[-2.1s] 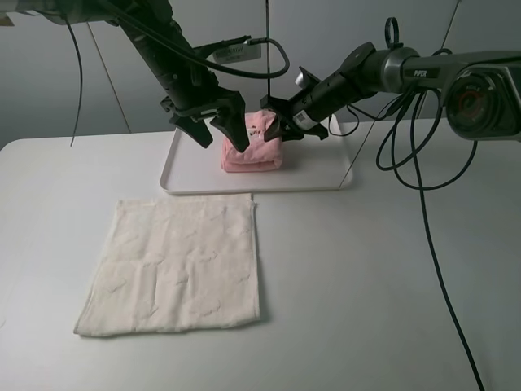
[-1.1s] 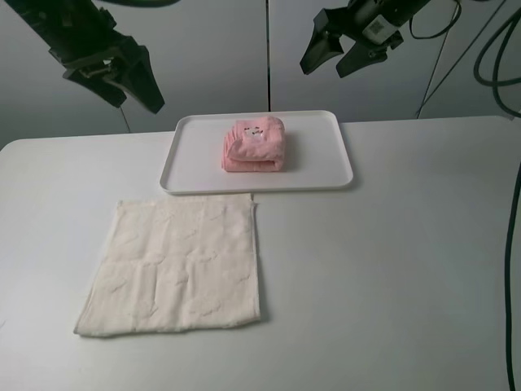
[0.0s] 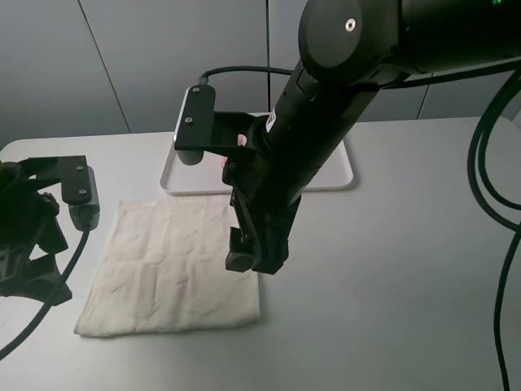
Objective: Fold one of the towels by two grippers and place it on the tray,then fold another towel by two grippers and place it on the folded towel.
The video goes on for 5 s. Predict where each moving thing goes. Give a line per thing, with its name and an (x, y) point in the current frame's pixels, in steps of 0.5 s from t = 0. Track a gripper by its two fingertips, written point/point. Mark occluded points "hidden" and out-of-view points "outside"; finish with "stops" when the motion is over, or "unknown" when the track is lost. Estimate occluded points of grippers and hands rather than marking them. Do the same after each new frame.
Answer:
left gripper: (54, 294)/(67, 298) (12, 345)/(58, 335) (30, 370)/(76, 356) (49, 374)/(87, 362) (50, 374)/(88, 362) (50, 374)/(88, 362) (50, 374)/(88, 362) (50, 374)/(88, 362) (49, 375)/(88, 361) (56, 368)/(94, 340) (57, 366)/(92, 325)
right gripper: (237, 268)/(267, 270) (230, 314)/(252, 312) (230, 320)/(251, 321) (234, 331)/(254, 334) (240, 349)/(262, 354) (246, 357)/(269, 362) (249, 363)/(270, 368) (254, 354)/(261, 362) (253, 353)/(257, 361) (250, 353)/(254, 362) (247, 354)/(248, 362)

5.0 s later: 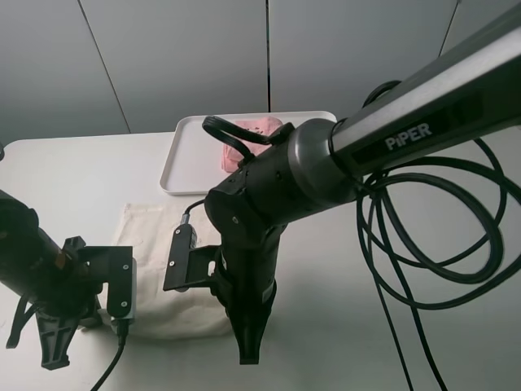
cream towel: (180, 270) (178, 270) (181, 232) (185, 227) (191, 222) stops
left gripper: (56, 367)/(92, 325) (62, 359)/(92, 322) (71, 292)/(93, 257) (97, 253)/(106, 229) (123, 220)/(129, 210) (124, 215)/(134, 211) (100, 217)/(125, 217) (70, 226)/(115, 225) (76, 234)/(121, 231) (81, 241)/(126, 237) (83, 242)/(127, 238)
right gripper: (247, 354)/(249, 362) (236, 348)/(237, 356) (242, 273)/(238, 281) (230, 231)/(223, 238) (231, 212)/(226, 218) (225, 204)/(227, 212) (223, 198)/(252, 197) (233, 197)/(286, 173) (231, 209)/(284, 185) (228, 213)/(282, 191) (231, 214)/(285, 198)

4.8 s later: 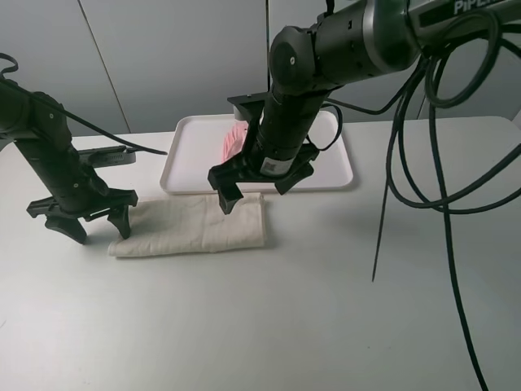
cream towel: (190, 226) (190, 226) (190, 226) (190, 226) (190, 226) (190, 226) (190, 226) (190, 226) (184, 227) (173, 228) (162, 230)
right gripper: (226, 213)/(281, 193) (237, 216)/(290, 204) (244, 221)/(295, 209) (246, 226)/(294, 208) (244, 228)/(292, 211) (243, 232)/(291, 215) (241, 234)/(283, 220) (242, 233)/(266, 224) (230, 229)/(240, 223) (202, 224)/(212, 219) (173, 218)/(183, 214)

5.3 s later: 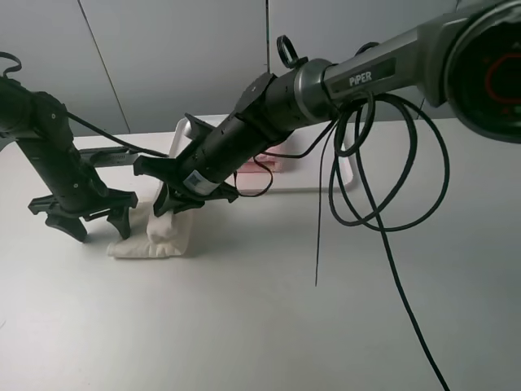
cream towel: (155, 231) (152, 229) (149, 228) (146, 228) (144, 227) (140, 226) (137, 225) (138, 223) stops
left gripper: (83, 241)/(126, 238) (83, 241)/(126, 238) (83, 241)/(126, 238) (77, 233)/(120, 234) (73, 201)/(115, 205) (70, 167)/(112, 173) (68, 160)/(110, 166) (68, 161)/(110, 167) (69, 161)/(111, 166) stops
right gripper: (157, 215)/(167, 212) (147, 216)/(159, 216) (140, 219)/(153, 218) (139, 219)/(151, 218) (140, 218)/(152, 218) (115, 221)/(131, 223) (113, 213)/(142, 222) (146, 196)/(182, 210) (146, 206)/(182, 217) (145, 216)/(181, 224) (148, 217)/(177, 221)

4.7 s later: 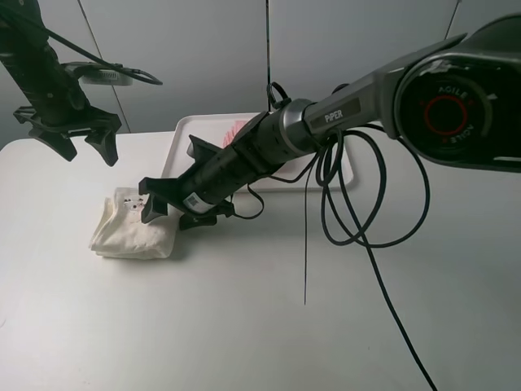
cream towel: (138, 223) (139, 216) (141, 210) (155, 173) (177, 124) (207, 112) (229, 122) (238, 134) stops
left gripper: (71, 160)/(112, 165) (74, 160)/(115, 164) (76, 160)/(117, 163) (79, 159)/(119, 163) (81, 159)/(121, 162) (81, 159)/(121, 162) (81, 159)/(121, 162) (78, 160)/(119, 164) (61, 168)/(105, 170) (27, 166)/(60, 166) outside
right gripper: (144, 221)/(180, 227) (151, 213)/(175, 216) (157, 206)/(171, 205) (173, 169)/(183, 166) (196, 118)/(206, 116) (224, 106)/(235, 105) (243, 114)/(259, 117) (248, 123)/(280, 133) (276, 95)/(326, 98) (346, 105)/(411, 102) (441, 139)/(488, 140)

